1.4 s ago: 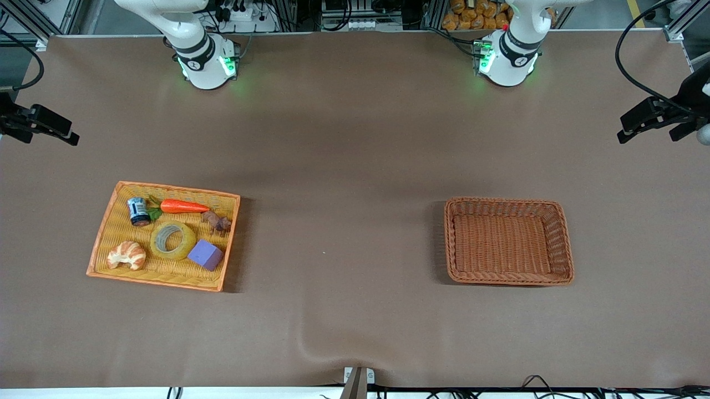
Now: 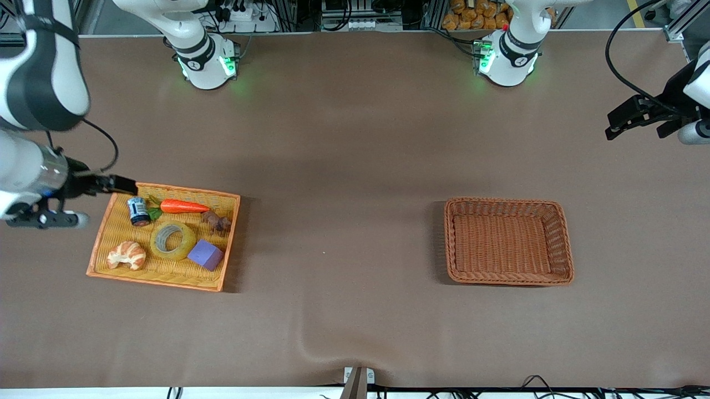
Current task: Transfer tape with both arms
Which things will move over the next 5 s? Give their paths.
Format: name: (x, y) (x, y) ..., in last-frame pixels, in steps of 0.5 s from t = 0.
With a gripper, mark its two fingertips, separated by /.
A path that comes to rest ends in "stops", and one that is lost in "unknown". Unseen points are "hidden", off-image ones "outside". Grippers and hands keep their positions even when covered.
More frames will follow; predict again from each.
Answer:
robot's left gripper: (609, 136)/(657, 134) (607, 137)/(654, 135) (606, 142)/(653, 139) (606, 149)/(653, 146) (605, 150)/(652, 148) (604, 151)/(651, 149) (604, 152)/(651, 149) (602, 152)/(648, 150) (601, 153)/(646, 151) (600, 155)/(645, 152) (596, 160)/(641, 158)
robot's right gripper: (97, 192)/(135, 192) (75, 215)/(111, 218) (62, 235)/(96, 240) (93, 244)/(124, 248) (132, 244)/(162, 248) (138, 230)/(167, 234) (139, 229)/(168, 234) (144, 230)/(170, 238) (148, 231)/(171, 239) (158, 234)/(164, 236) (154, 240)/(160, 243)

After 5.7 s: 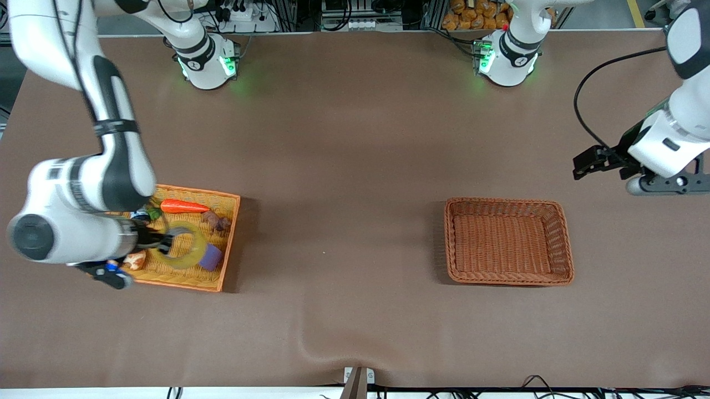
yellow tape roll: (181, 245) (259, 228) (314, 221) (353, 223) (353, 223) (353, 223) (353, 223) (353, 223) (352, 230) (375, 252) (456, 266)
robot's left gripper: (577, 176)/(620, 175) (540, 199)/(581, 201) (511, 222)/(549, 225) (484, 233)/(520, 237) (427, 228)/(461, 228) (377, 230)/(409, 230) (351, 227)/(381, 230) (353, 229)/(380, 231) (356, 232)/(369, 234) (373, 254)/(381, 254) (486, 271)/(495, 271)
robot's right gripper: (162, 235)/(169, 238) (242, 222)/(250, 225) (315, 209)/(323, 211) (333, 215)/(344, 218) (317, 217)/(345, 225) (276, 226)/(305, 236) (231, 237)/(262, 246) (166, 246)/(199, 251) (143, 244)/(176, 248) (155, 242)/(186, 245) (143, 235)/(175, 238)

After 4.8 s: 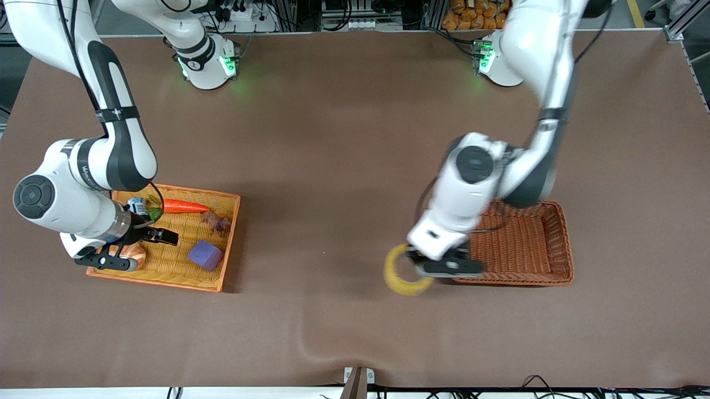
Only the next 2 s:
yellow tape roll: (409, 269) (500, 261) (507, 245) stops
robot's left gripper: (425, 271)/(433, 271) (519, 260)/(527, 259) (522, 246)/(535, 244) (558, 263)/(594, 257) (612, 211)/(658, 205)
robot's right gripper: (144, 238)/(175, 242) (129, 223)/(162, 226) (62, 179)/(99, 180) outside/(35, 124) (16, 157)/(62, 156)

